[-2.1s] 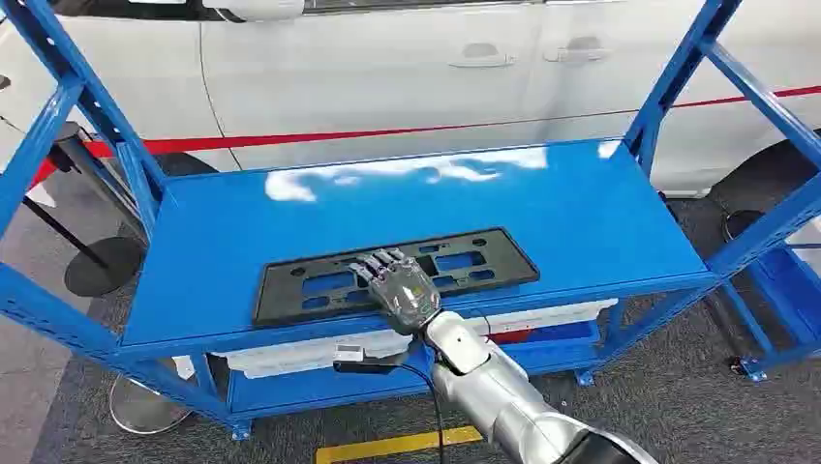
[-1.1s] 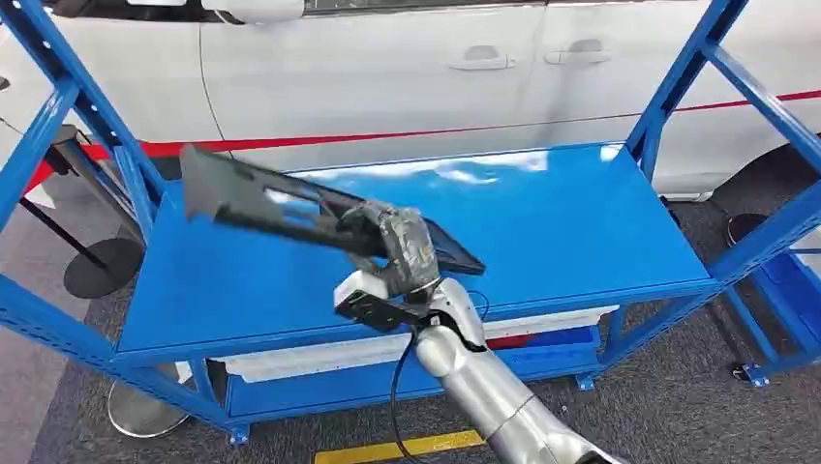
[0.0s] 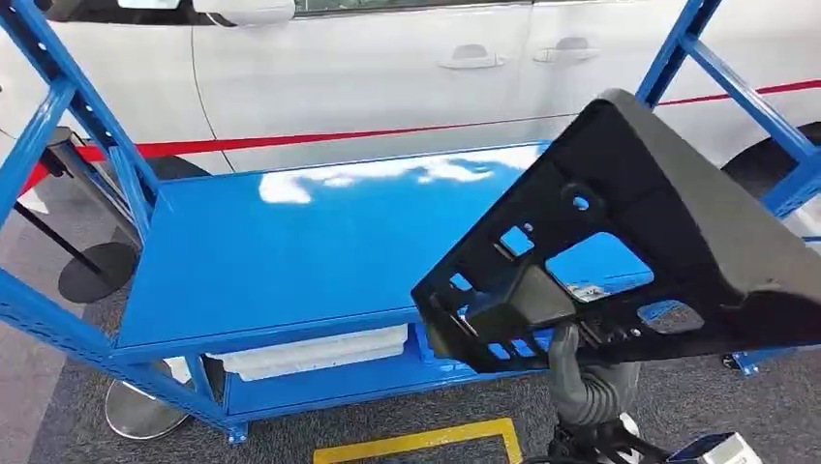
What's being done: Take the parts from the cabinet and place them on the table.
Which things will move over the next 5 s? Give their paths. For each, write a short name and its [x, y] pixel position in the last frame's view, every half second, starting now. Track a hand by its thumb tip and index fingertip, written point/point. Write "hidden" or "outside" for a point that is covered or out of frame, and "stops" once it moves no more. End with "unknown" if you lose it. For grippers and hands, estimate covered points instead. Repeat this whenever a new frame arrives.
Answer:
black plastic license plate holder: [613, 250] [603, 276] [571, 293] [540, 308] [508, 309] [476, 311] [456, 311] [441, 312] [432, 316] [434, 320] [438, 320]
right five-fingered robot hand: [567, 326]/[575, 292] [568, 343]/[577, 315] [549, 353]/[563, 330] [529, 360]/[547, 342] [505, 359]/[524, 343] [479, 356]/[501, 343] [461, 354]/[484, 342] [448, 353]/[471, 341] stops

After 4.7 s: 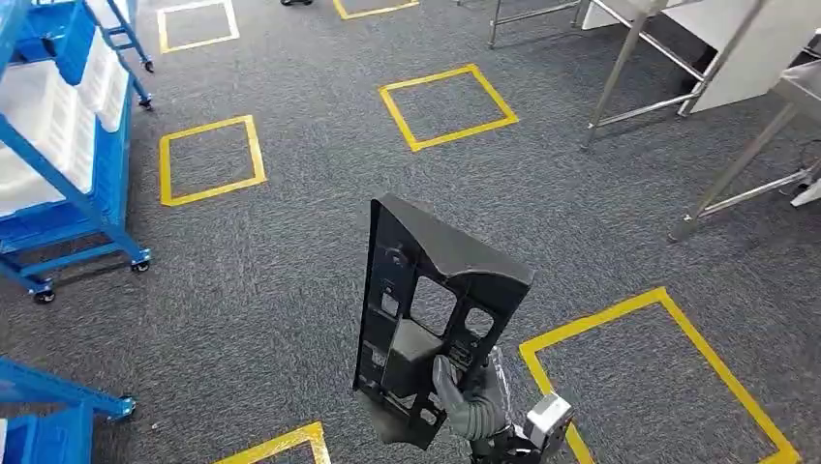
black plastic license plate holder: [434, 322] [442, 319] [471, 312] [526, 302] [562, 297] [575, 297] [577, 294] [575, 263] [598, 211] [612, 163] [626, 115]
right five-fingered robot hand: [441, 358]/[466, 346] [449, 356]/[473, 344] [473, 350]/[498, 339] [521, 345]/[545, 334] [551, 346]/[576, 334] [561, 348]/[586, 335] [567, 341]/[593, 330] [568, 305]/[597, 297] [591, 254]/[620, 246] [607, 199]/[635, 189] [622, 144]/[650, 132]

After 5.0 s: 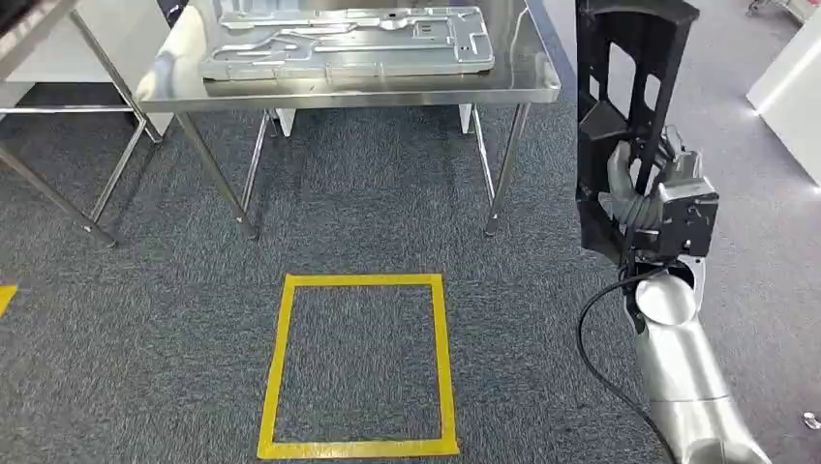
black plastic license plate holder: [626, 115] [600, 104] [575, 92] [552, 83] [542, 80] [532, 77] [465, 105] [393, 156] [364, 207] [385, 223] [364, 224]
right five-fingered robot hand: [622, 144]/[650, 132] [601, 125]/[627, 110] [579, 107]/[603, 88] [560, 93]/[581, 70] [548, 95]/[566, 66] [536, 97]/[552, 62] [454, 120]/[454, 94] [368, 166]/[352, 142] [344, 215]/[328, 191] [345, 232]/[326, 193] [319, 184]/[326, 119]

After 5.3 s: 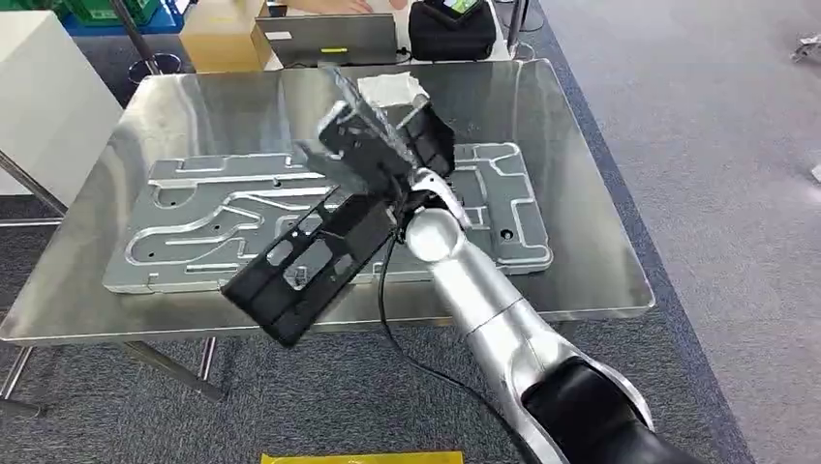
black plastic license plate holder: [344, 224] [344, 245] [349, 244] [365, 228] [372, 200] [379, 172] [410, 147] [489, 127] [539, 118] [626, 136] [700, 158]
right five-fingered robot hand: [298, 146]/[326, 65] [453, 32]/[461, 0] [548, 90]/[575, 8] [578, 169]/[602, 57] [615, 243]/[629, 153] [652, 317]/[656, 249] [629, 342]/[635, 292] [500, 365]/[514, 323] [495, 445]/[505, 435] outside outside

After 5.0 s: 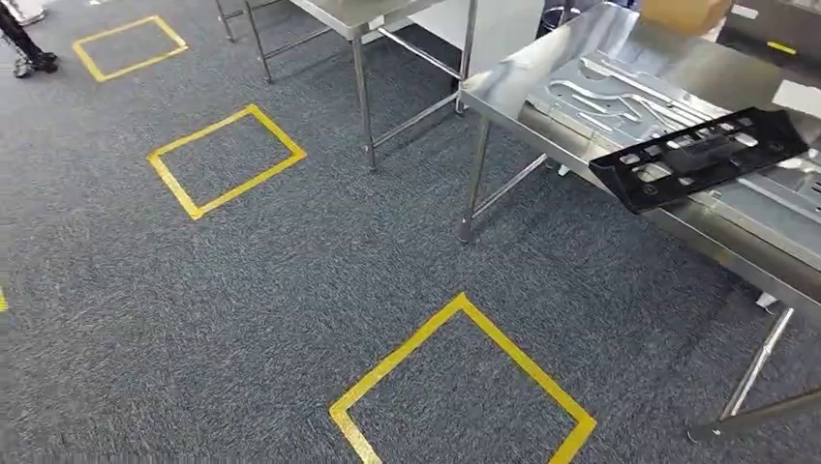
black plastic license plate holder: [700, 158] [759, 205] [789, 259] hidden hidden hidden hidden hidden hidden hidden hidden

